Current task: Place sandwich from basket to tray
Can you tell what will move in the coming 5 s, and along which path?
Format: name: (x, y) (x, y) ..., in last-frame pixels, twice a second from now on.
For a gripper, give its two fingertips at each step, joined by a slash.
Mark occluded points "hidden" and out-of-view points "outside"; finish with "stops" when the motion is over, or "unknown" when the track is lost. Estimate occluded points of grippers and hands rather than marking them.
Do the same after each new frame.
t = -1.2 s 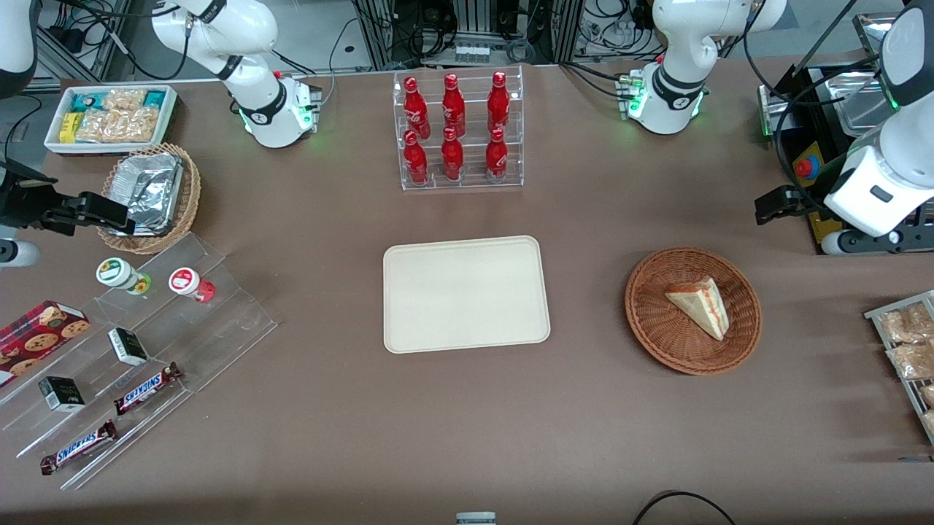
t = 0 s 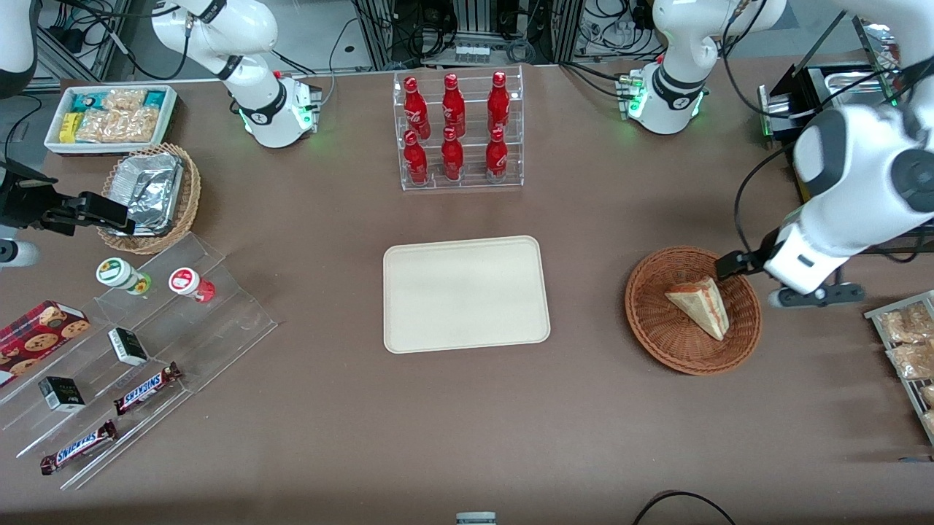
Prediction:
triangular sandwich: (702, 306) (702, 306) (702, 306) (702, 306) (701, 306) (697, 306) (668, 309) (586, 305) (508, 301) (476, 298) (474, 296)
gripper: (720, 277)/(767, 273) (726, 288)/(766, 276) (715, 301)/(745, 278) (700, 308)/(728, 283) (692, 309)/(717, 284) (686, 297)/(696, 285) (668, 295)/(673, 291) (575, 282)/(582, 280) (504, 278)/(510, 277) (473, 278)/(479, 278) (472, 278)/(478, 276)

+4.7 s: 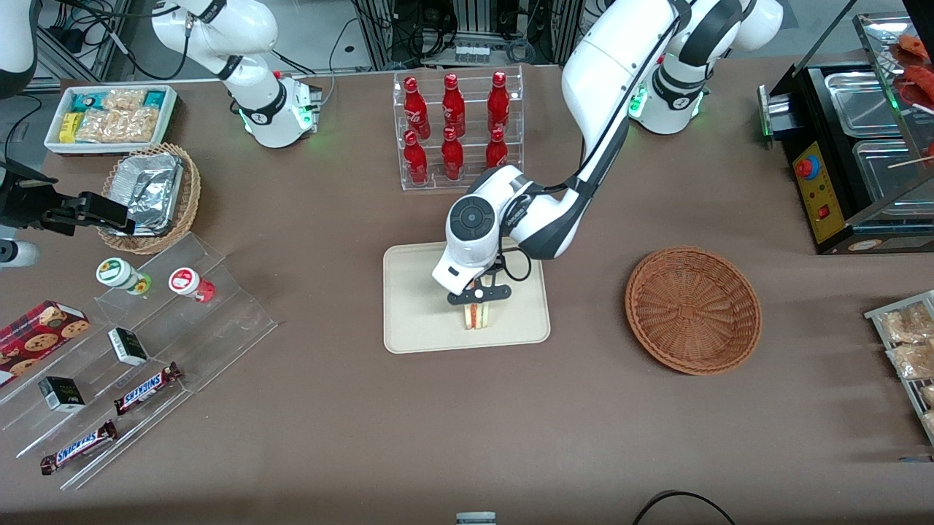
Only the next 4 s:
gripper: (471, 277)/(478, 277) (471, 277)/(478, 276) (454, 279)/(486, 273) (460, 281)/(503, 275) (537, 305)/(583, 296) (615, 309)/(664, 304) (668, 280)/(719, 278) (694, 263)/(746, 261) (733, 219)/(787, 215)

